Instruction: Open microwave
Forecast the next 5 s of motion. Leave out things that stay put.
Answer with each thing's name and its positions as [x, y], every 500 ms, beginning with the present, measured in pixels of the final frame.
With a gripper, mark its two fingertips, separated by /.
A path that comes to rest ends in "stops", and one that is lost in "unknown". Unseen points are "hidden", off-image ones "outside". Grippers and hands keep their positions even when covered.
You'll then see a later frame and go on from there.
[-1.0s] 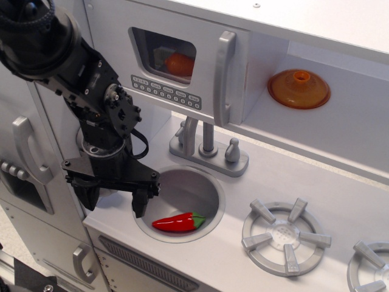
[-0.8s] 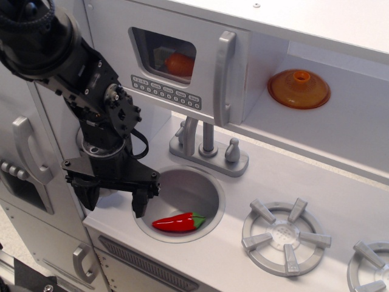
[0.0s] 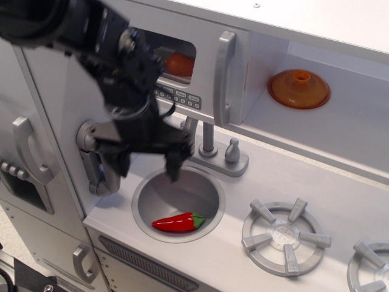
white microwave door with gray handle: [170, 58] [170, 58] [170, 58] [170, 58] [168, 59] [162, 66] [145, 81] [145, 81] [145, 81] [144, 81] [142, 82]
black robot gripper: [123, 176]/[173, 181] [175, 138]/[229, 141] [197, 103]/[249, 106] [201, 90]/[239, 92] [203, 91]/[226, 93] [184, 102]/[206, 105] [115, 122]/[159, 130] [153, 158]/[210, 172] [230, 186]/[290, 204] [235, 124]/[290, 135] [190, 101]/[238, 116]

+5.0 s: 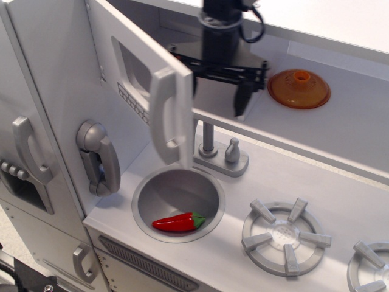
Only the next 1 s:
white microwave door with gray handle: [142, 82] [106, 88] [70, 94]
black robot gripper: [190, 101]/[238, 116] [144, 109]/[193, 122] [98, 116]/[149, 127]

